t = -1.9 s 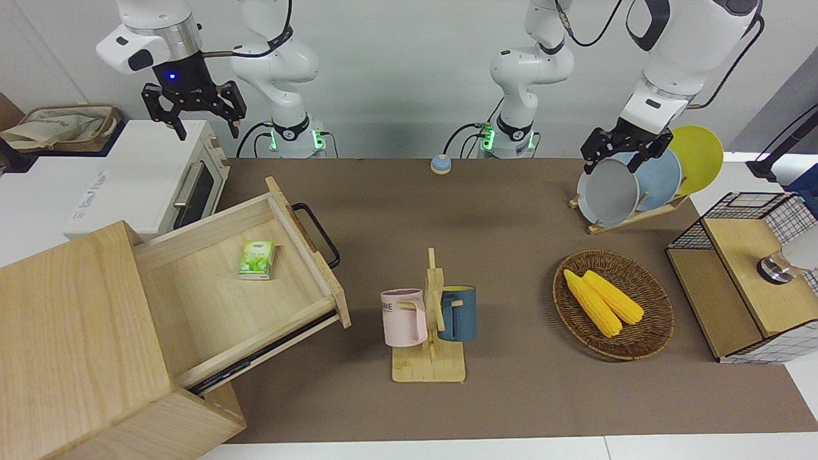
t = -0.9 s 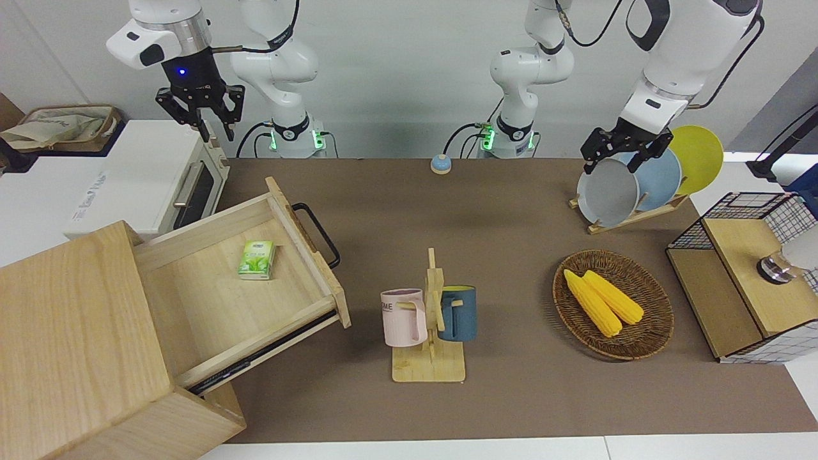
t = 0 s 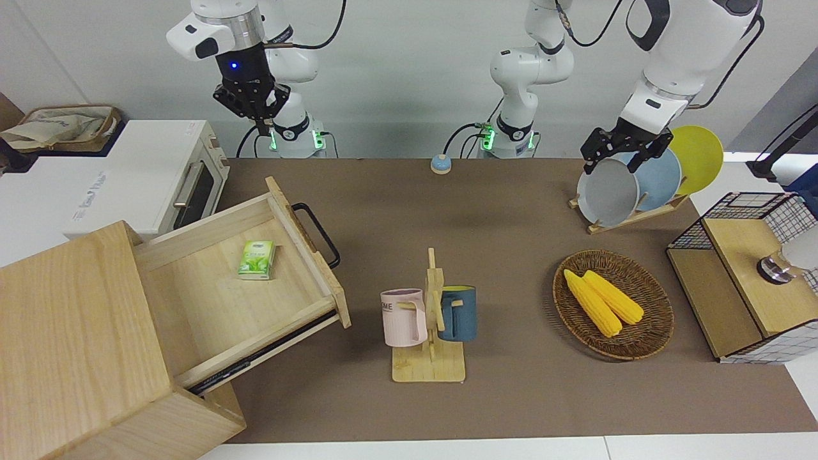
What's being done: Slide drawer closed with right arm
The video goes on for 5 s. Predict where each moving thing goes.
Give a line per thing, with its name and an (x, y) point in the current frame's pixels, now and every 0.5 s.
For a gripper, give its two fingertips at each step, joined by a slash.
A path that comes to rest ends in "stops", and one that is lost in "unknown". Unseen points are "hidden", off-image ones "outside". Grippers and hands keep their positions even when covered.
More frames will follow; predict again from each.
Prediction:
left gripper: (263, 135)/(267, 134) (294, 135)/(298, 134) (339, 142)/(343, 141) (366, 161)/(370, 160) (373, 180)/(377, 179) (372, 191)/(376, 189) (362, 194)/(366, 192) (340, 203)/(344, 200) (323, 210)/(327, 207) (316, 216)/(319, 213) (308, 221)/(312, 219)

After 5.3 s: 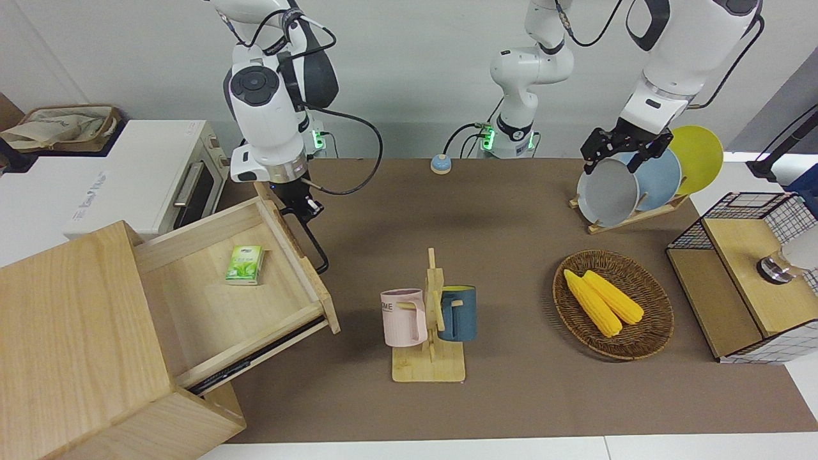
wooden drawer with black handle: (221, 289) (200, 298) (179, 308) (157, 319) (141, 326) (124, 335) (107, 343) (100, 346) stops
small green packet: (244, 264) (223, 274) (202, 284) (180, 294) (165, 302) hidden hidden hidden hidden hidden hidden
left gripper: (304, 224)/(308, 221) (284, 234)/(288, 232) (260, 238)/(264, 236) (236, 244)/(240, 241) (220, 248)/(224, 246) (202, 251)/(206, 249) (183, 254)/(187, 252) (176, 253)/(180, 251) (186, 246)/(190, 244) (211, 223)/(215, 220) (217, 192)/(226, 191)

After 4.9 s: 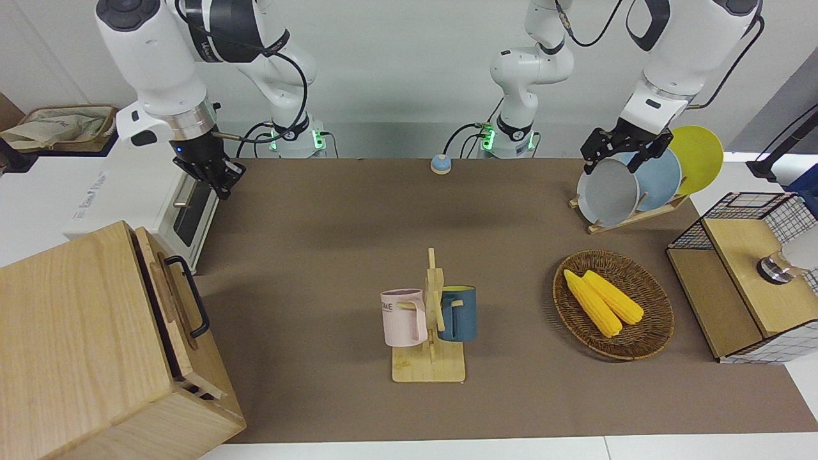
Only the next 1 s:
left gripper: (222, 199)/(227, 197) (200, 174)/(224, 176) (176, 153)/(230, 155)

